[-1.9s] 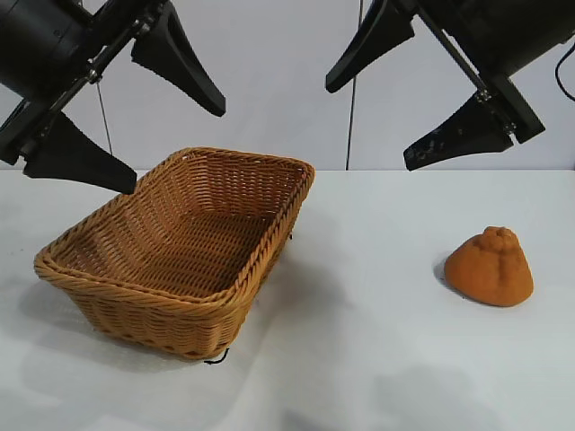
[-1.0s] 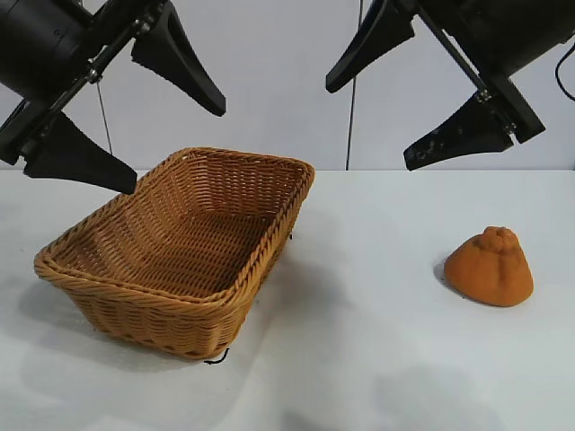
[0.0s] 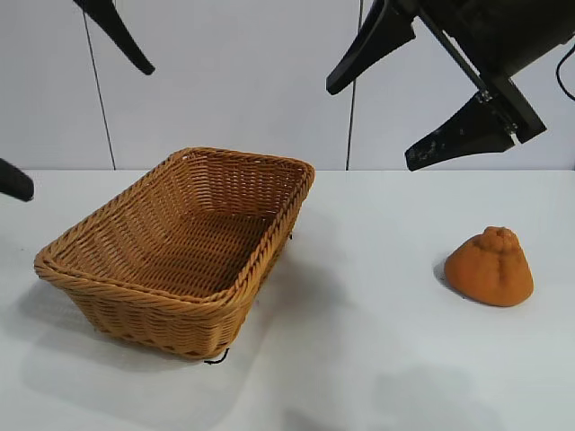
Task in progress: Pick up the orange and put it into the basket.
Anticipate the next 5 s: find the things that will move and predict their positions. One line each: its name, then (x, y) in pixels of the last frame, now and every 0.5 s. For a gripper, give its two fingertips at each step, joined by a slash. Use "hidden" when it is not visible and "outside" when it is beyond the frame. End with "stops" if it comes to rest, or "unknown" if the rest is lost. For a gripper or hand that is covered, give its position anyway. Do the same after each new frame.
brown wicker basket: (178, 252) (178, 252) (178, 252) (178, 252) (178, 252) (178, 252) (183, 245) (192, 232) (201, 223) (210, 234) (219, 246)
left gripper: (151, 72)/(31, 194) (155, 159)/(39, 267) (165, 234)/(66, 330) (180, 252)/(99, 340) (165, 267)/(104, 343) (141, 286)/(102, 349) (120, 280)/(89, 320) (99, 255)/(69, 265) (86, 234)/(53, 220) (113, 234)/(60, 231) (140, 235)/(66, 241)
right gripper: (330, 90)/(408, 164) (330, 90)/(409, 164) (330, 91)/(409, 165) (331, 93)/(410, 166) (333, 95)/(412, 167) (334, 97)/(413, 168) (335, 99)/(415, 169) (335, 101)/(416, 170) stops

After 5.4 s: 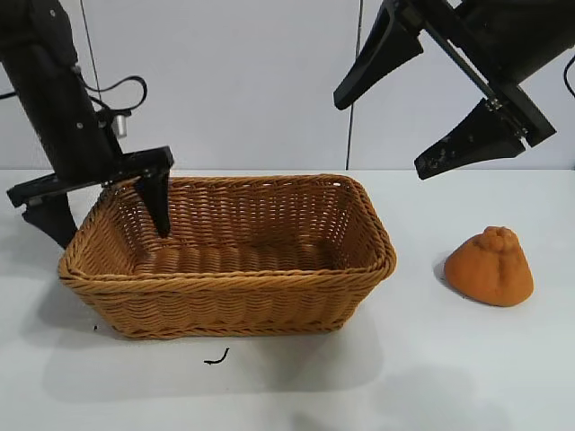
knobby orange: (490, 268) (490, 268) (490, 268) (490, 268) (490, 268) (490, 268) (490, 268) (490, 268) (491, 264) (502, 197) (429, 163)
left gripper: (164, 236)/(72, 251) (94, 180)/(36, 190) (23, 123)/(0, 130) outside outside outside outside outside outside outside outside
right gripper: (337, 105)/(418, 172) (338, 106)/(419, 173) (339, 108)/(420, 174) (339, 108)/(420, 175) (339, 109)/(420, 175) (368, 130)/(451, 186) (432, 176)/(522, 210) (463, 237)/(555, 258) (482, 271)/(532, 273) (504, 209)/(531, 199) (432, 176)/(459, 164)

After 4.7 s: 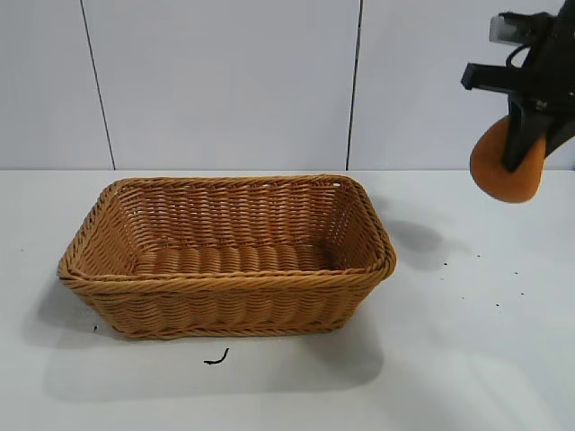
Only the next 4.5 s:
knobby orange: (508, 159) (385, 165) (263, 172) (237, 200) (242, 234) (245, 262) stops
right gripper: (509, 171)/(537, 160) (389, 179)/(415, 167) (268, 187)/(293, 174) (232, 177)/(277, 165) (222, 160)/(295, 149) (255, 138)/(348, 131) (431, 109)/(520, 110) (463, 135)/(562, 136) outside outside

